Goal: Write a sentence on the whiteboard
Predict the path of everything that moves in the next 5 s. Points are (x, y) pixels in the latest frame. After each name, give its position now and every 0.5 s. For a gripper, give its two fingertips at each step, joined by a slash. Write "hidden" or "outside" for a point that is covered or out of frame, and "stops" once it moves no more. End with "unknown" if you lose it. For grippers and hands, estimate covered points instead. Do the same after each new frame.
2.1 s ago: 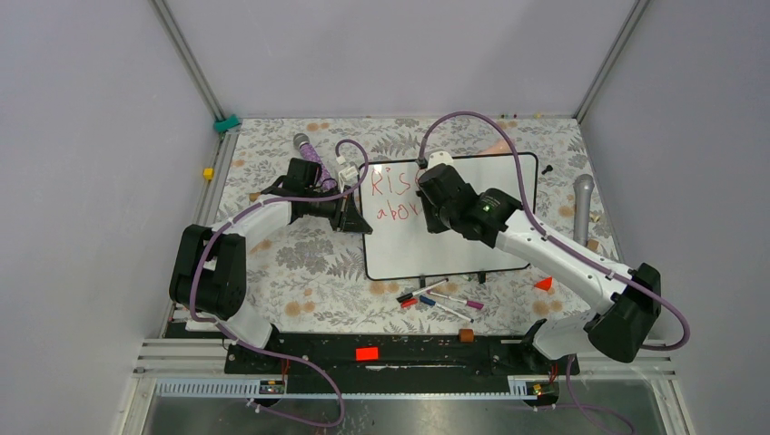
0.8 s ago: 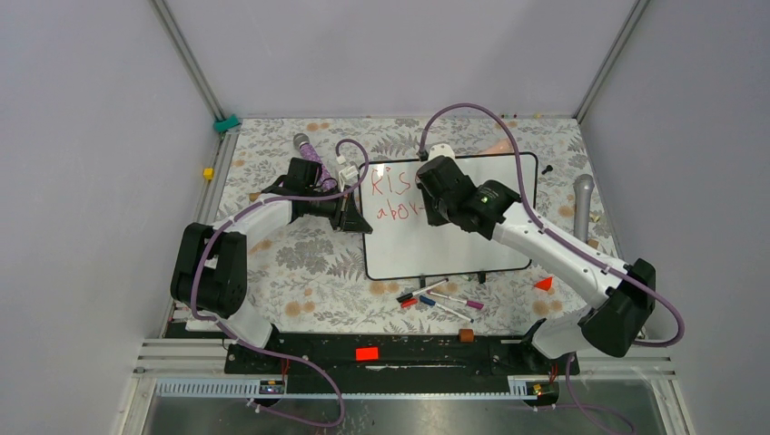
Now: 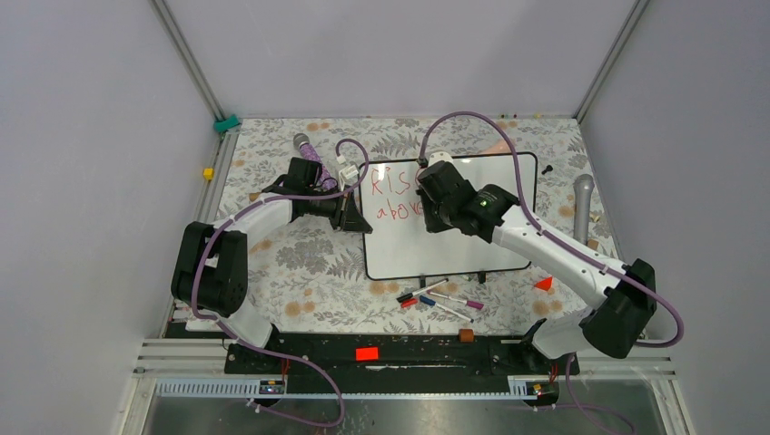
robot's right gripper: (429, 220)/(432, 219) (436, 215)/(439, 215) (443, 205)/(446, 205) (452, 211)/(455, 211) (455, 214)/(458, 214) (454, 208)/(457, 208) (455, 206)/(459, 205) (456, 206)/(459, 205) (454, 203)/(458, 202) (457, 205)/(460, 204) (456, 209)/(459, 209)

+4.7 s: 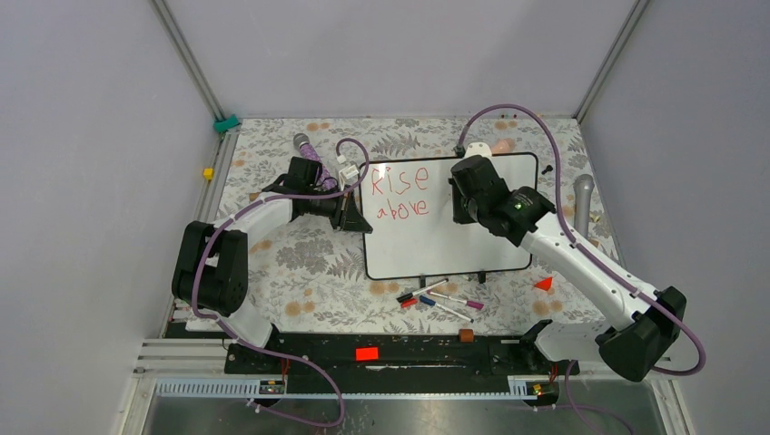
robot's right gripper: (457, 207)/(460, 207) (455, 212)/(458, 212) (458, 225)/(461, 224) (460, 207)/(463, 207) (461, 208)/(464, 207) (467, 205)/(470, 205) (466, 195)/(469, 195) (465, 206)/(468, 206) (467, 218)/(470, 218) (471, 208)/(474, 208) (483, 206)/(486, 206)

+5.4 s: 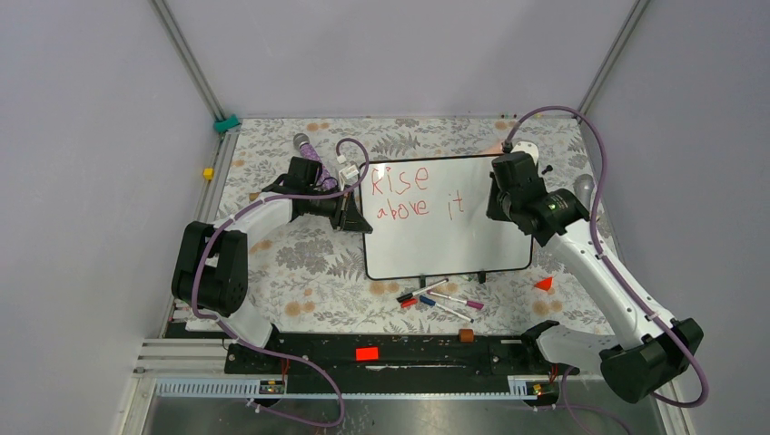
robot's right gripper: (493, 205)/(497, 206) (494, 206)/(498, 206) (490, 206)/(494, 206) (485, 212)/(488, 213) (492, 213)/(495, 214) (494, 206)/(497, 206) (496, 221)/(499, 222) (497, 194)/(501, 194) (498, 194)/(501, 194) (500, 215)/(503, 216) (506, 190)/(509, 191)

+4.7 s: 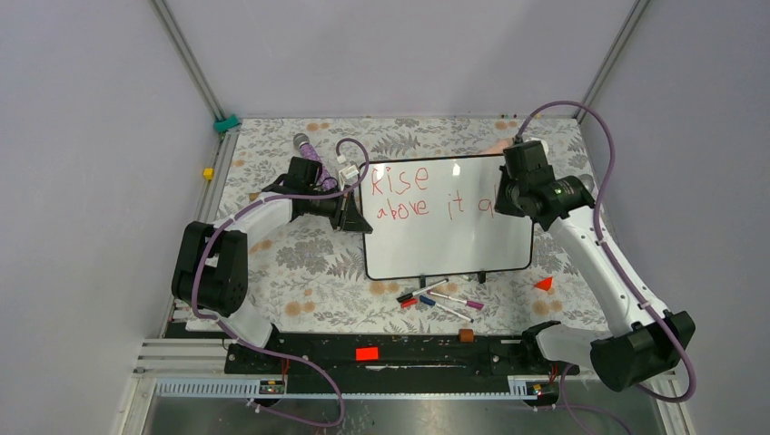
red whiteboard marker: hidden hidden hidden hidden hidden (504, 193) (502, 192) (505, 190) (504, 197) (492, 214) (503, 225)
robot's left gripper: (371, 230)/(372, 230) (371, 230)/(372, 230) (371, 230)/(372, 230) (371, 230)/(372, 230) (370, 228)/(371, 229) (349, 225)/(366, 234) (295, 216)/(327, 219) (258, 254)/(289, 237) (270, 266)/(296, 244) (331, 305)/(351, 283) (395, 283)/(422, 290)
robot's right gripper: (501, 204)/(504, 205) (506, 190)/(509, 191) (505, 195)/(508, 196) (504, 218)/(507, 219) (512, 207)/(516, 208) (509, 197)/(512, 198) (501, 193)/(504, 194) (507, 191)/(510, 192) (506, 195)/(509, 196) (490, 213)/(493, 213) (501, 227)/(504, 227)

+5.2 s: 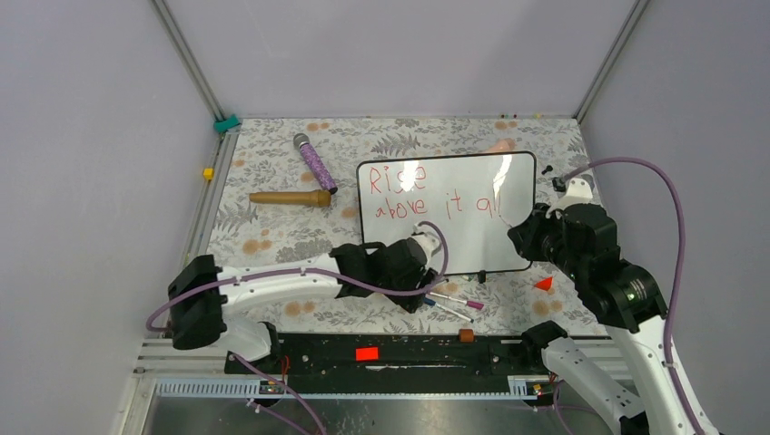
red whiteboard marker: (510, 230) (523, 235) (527, 237) (528, 237) (525, 242) (498, 223) (485, 214) (472, 206) (468, 204) (465, 203) (462, 202)
red marker cap: hidden hidden hidden (407, 308) (413, 300) (435, 226) (435, 204) (434, 185) stops
robot's left gripper: (403, 288)/(421, 302) (409, 296)/(417, 308) (412, 298)/(419, 308) (414, 300)/(417, 305) (421, 289)/(422, 290) (432, 215)/(433, 214) (425, 180)/(425, 178) (428, 180)/(428, 178) stops
robot's right gripper: (510, 231)/(514, 231) (525, 239)/(528, 239) (527, 238)/(530, 239) (528, 239)/(531, 239) (526, 245)/(529, 245) (498, 226)/(501, 226) (480, 216)/(482, 216) (471, 210)/(473, 209) (466, 208)/(468, 207) stops

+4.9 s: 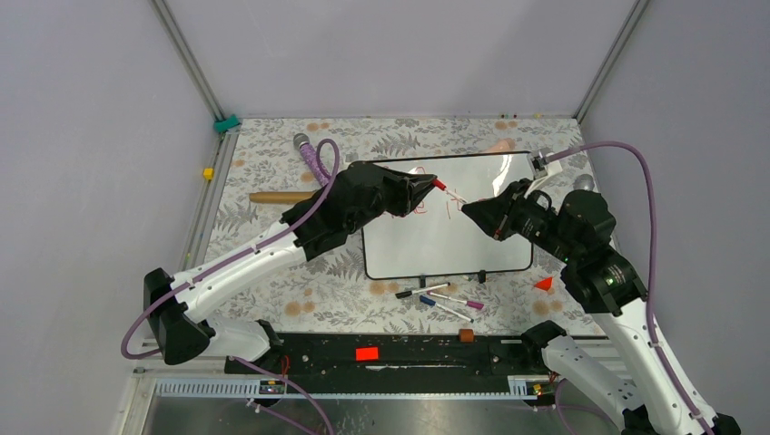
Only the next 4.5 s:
red whiteboard marker: (462, 202) (462, 200) (468, 194) (456, 195) (429, 203) (356, 232) (323, 244) (326, 253) (329, 263) (331, 269)
red marker cap: (439, 185) (449, 186) (458, 177) (445, 180) (416, 193) (342, 225) (311, 238) (314, 243) (318, 249) (320, 252)
robot's left gripper: (433, 181)/(433, 179) (444, 184)/(444, 182) (455, 174)/(456, 172) (444, 182)/(445, 181) (362, 200)/(376, 170) (269, 222)/(301, 205) (255, 241)/(289, 228) (257, 243)/(292, 232) (271, 240)/(307, 236) (275, 231)/(312, 230)
robot's right gripper: (463, 205)/(465, 204) (459, 200)/(461, 200) (462, 195)/(465, 195) (455, 201)/(457, 201) (442, 206)/(445, 205) (346, 241)/(348, 240) (320, 246)/(323, 245) (313, 250)/(335, 238) (390, 222)/(414, 213) (500, 232)/(523, 234)

